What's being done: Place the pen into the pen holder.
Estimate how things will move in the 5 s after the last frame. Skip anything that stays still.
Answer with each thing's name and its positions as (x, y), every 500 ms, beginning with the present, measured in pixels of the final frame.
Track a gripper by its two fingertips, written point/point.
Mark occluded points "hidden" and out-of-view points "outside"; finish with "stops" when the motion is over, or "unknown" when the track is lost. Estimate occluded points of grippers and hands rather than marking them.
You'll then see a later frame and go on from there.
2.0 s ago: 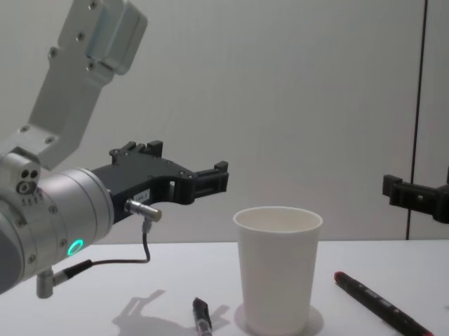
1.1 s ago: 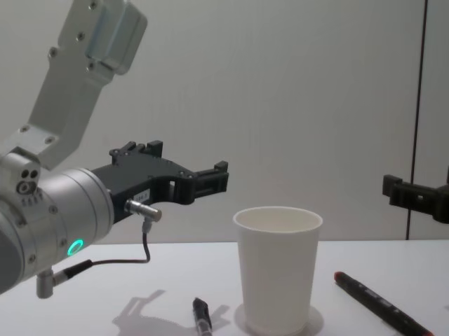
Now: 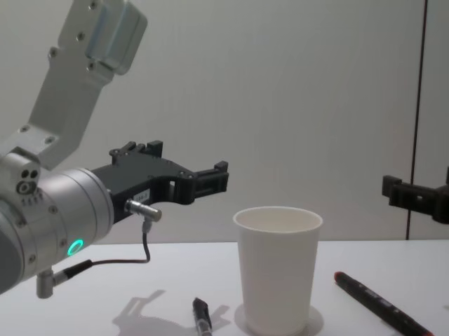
right gripper: (387, 186)/(448, 175) (375, 207)/(435, 192) (354, 234)/(408, 216) (333, 226)/(370, 211) (344, 225)/(380, 209) (350, 250)/(384, 231) (356, 274)/(387, 252) (347, 295)/(378, 271) (340, 300)/(370, 277) (339, 300)/(368, 278) (338, 300)/(366, 279)

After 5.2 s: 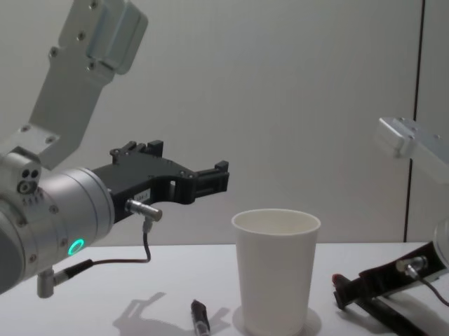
black marker with red ends: (382, 309) (383, 310) (384, 310) (385, 311) (385, 311) (387, 310) (390, 309) (392, 304) (395, 300) (397, 270) (397, 205)
right gripper: (338, 300)/(366, 279) (340, 300)/(365, 280) (343, 299)/(364, 282) (346, 299)/(362, 283) (349, 298)/(361, 285) (352, 297)/(361, 286) (356, 295)/(361, 286) (359, 291)/(365, 282) (362, 287)/(368, 278) (365, 257)/(372, 248) (368, 189)/(374, 181)

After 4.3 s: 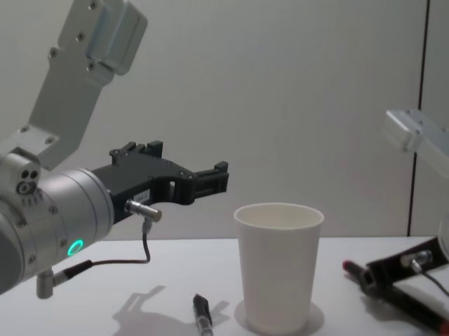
black marker with red ends: (396, 297) (397, 231) (397, 165) (359, 116) (322, 68) (295, 86) (266, 126) (247, 139) (246, 147) (255, 171) (263, 189)
right gripper: (364, 284)/(370, 275) (367, 216)/(373, 208) (370, 148)/(376, 141) (333, 97)/(342, 91) (297, 47)/(308, 42) (268, 65)/(280, 60) (238, 105)/(252, 99) (219, 117)/(236, 111) (219, 125)/(235, 118) (227, 149)/(243, 142) (235, 167)/(251, 159)

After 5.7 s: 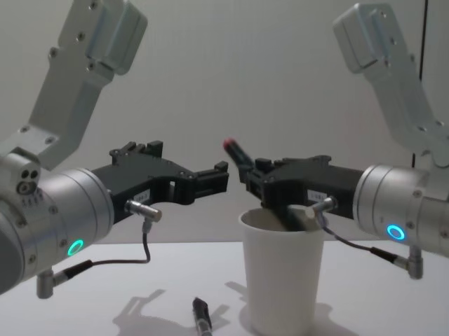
black marker with red ends: (272, 200) (268, 238) (262, 246) stops
white paper cup: (283, 270) (277, 268) stops
right gripper: (243, 174)/(262, 166) (236, 176)/(273, 161) (234, 174)/(286, 153) (281, 152)/(334, 130) (328, 129)/(381, 107) (344, 169)/(387, 144) (357, 221)/(387, 192) (364, 231)/(393, 202) (370, 231)/(401, 203) (375, 230)/(410, 203) (377, 230)/(412, 204)

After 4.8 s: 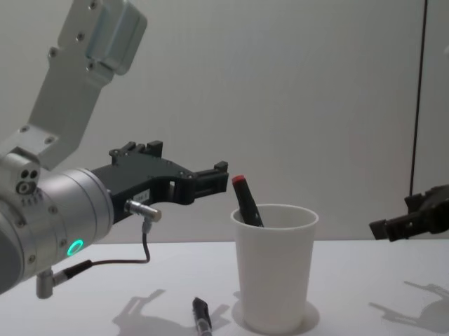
left gripper: (156, 148)/(222, 169) (156, 150)/(222, 172) (145, 175)/(213, 192) (126, 204)/(199, 217) (148, 244)/(224, 256) (170, 273)/(247, 291) (174, 300)/(250, 326) (171, 314)/(245, 335) (169, 320)/(241, 335) (168, 321)/(238, 335) (168, 323)/(235, 335)

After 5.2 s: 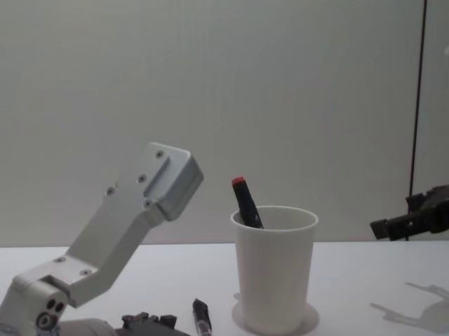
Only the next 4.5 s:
black marker with red ends: (262, 248) (264, 249) (264, 250) (262, 250) (260, 250) (258, 249) (258, 249) (269, 249) (277, 249) (279, 249)
white paper cup: (274, 269) (275, 270) (275, 270) (272, 271) (271, 270) (270, 270) (269, 270) (283, 270) (291, 270) (293, 270)
clear pen with black cap: (205, 333) (206, 334) (206, 335) (205, 335) (207, 335) (210, 335) (216, 335) (222, 335) stops
left gripper: (168, 323)/(233, 335) (170, 327)/(225, 335) (187, 335)/(227, 335) (192, 335)/(223, 335) (195, 335)/(219, 335) (197, 335)/(216, 335) (199, 335)/(213, 335) stops

